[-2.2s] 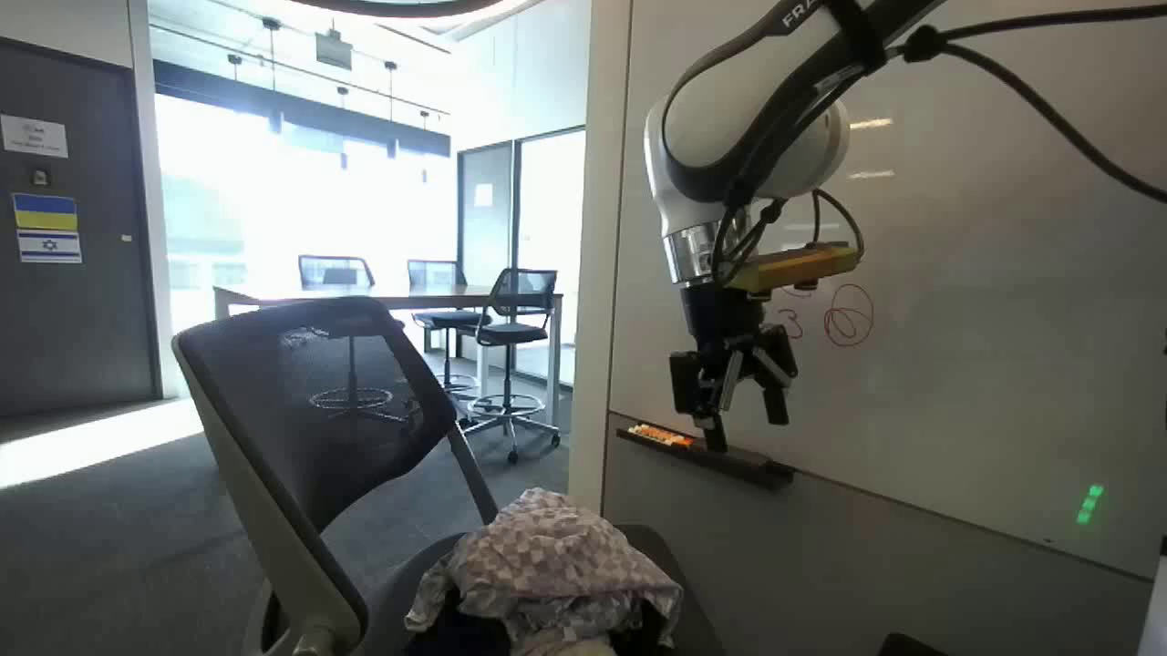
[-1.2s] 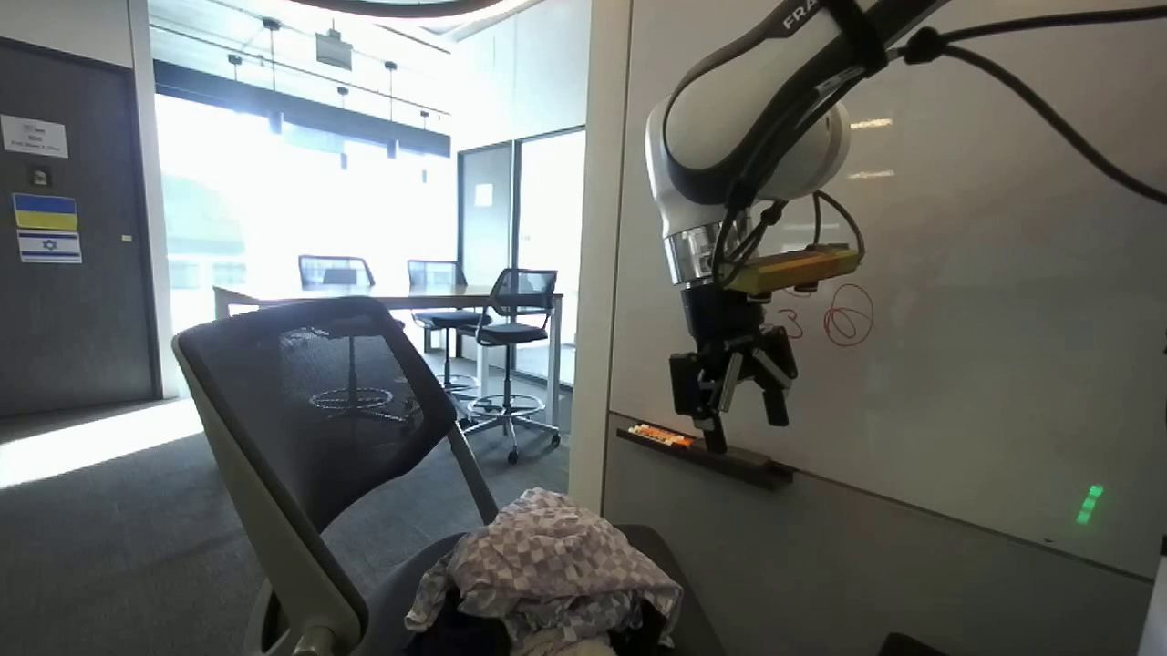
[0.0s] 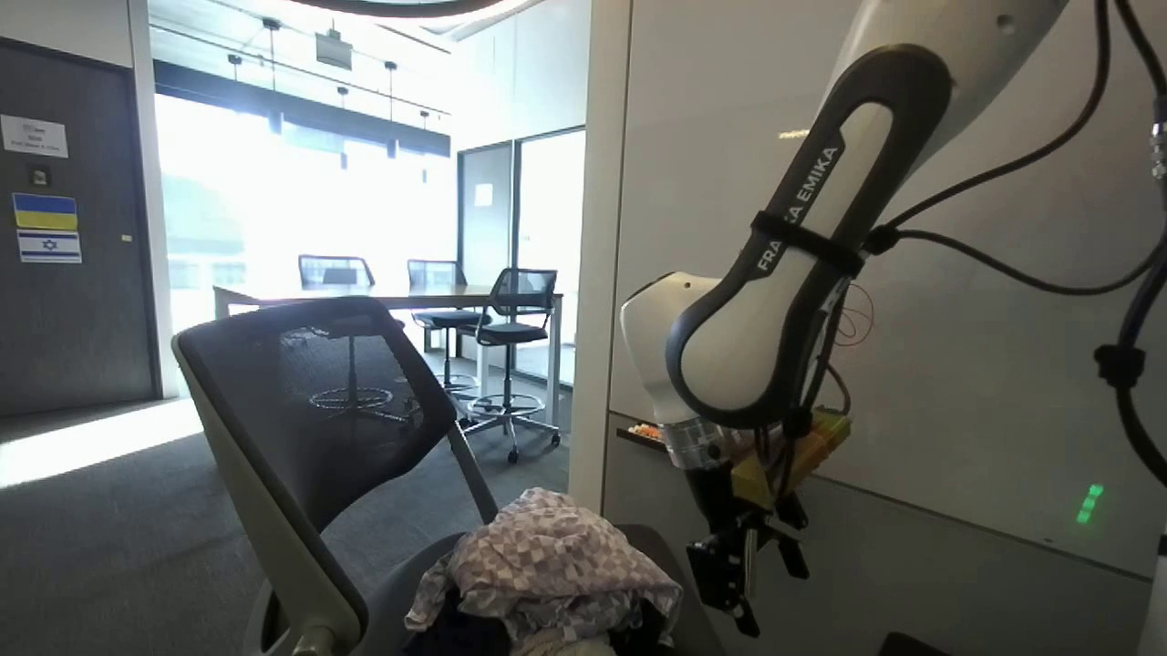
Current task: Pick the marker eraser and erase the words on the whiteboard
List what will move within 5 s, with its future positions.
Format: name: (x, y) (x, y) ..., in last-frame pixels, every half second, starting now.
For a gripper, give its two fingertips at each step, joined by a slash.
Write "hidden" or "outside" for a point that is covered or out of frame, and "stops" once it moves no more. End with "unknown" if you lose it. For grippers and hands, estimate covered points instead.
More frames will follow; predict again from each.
gripper: (797, 574)/(753, 628) outside outside (654, 654)/outside outside outside (588, 654)/outside (584, 653)/outside (529, 606)/(524, 611) (508, 591)/(495, 600) (579, 572)/(529, 602)

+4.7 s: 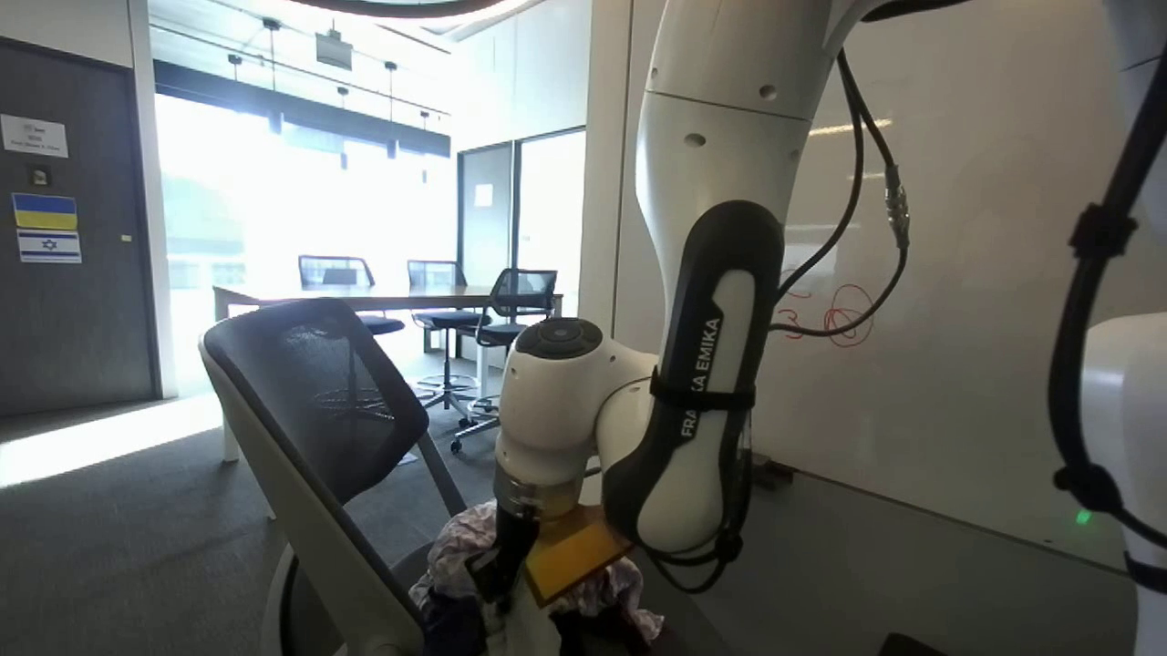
gripper: (532, 586)/(502, 605) (629, 552)/(565, 589) (706, 517)/(641, 553) (775, 565)/(712, 607) (736, 625)/outside (665, 629)/outside (631, 618)/outside (654, 621)/(592, 653) (659, 639)/outside outside outside

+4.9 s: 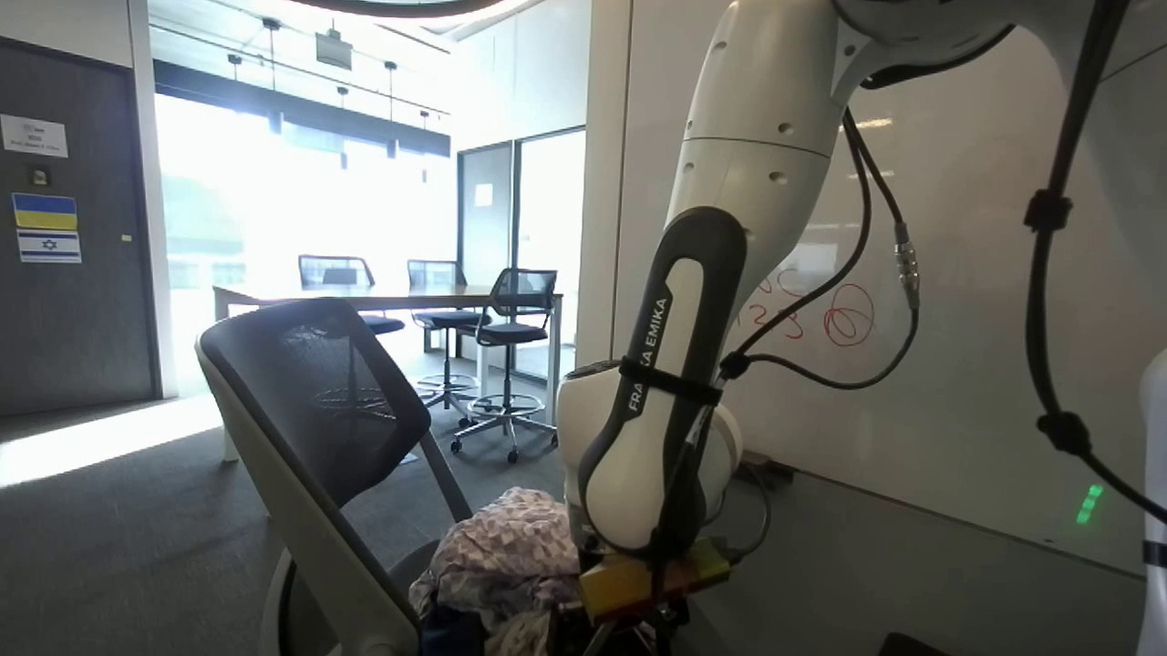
gripper: outside outside outside (686, 654)/outside (768, 570)/(737, 606) (750, 469)/(723, 506) (736, 379)/(712, 416) (725, 306)/(700, 337) (721, 275)/(692, 300) (747, 269)/(716, 289) (763, 285)/(732, 301)

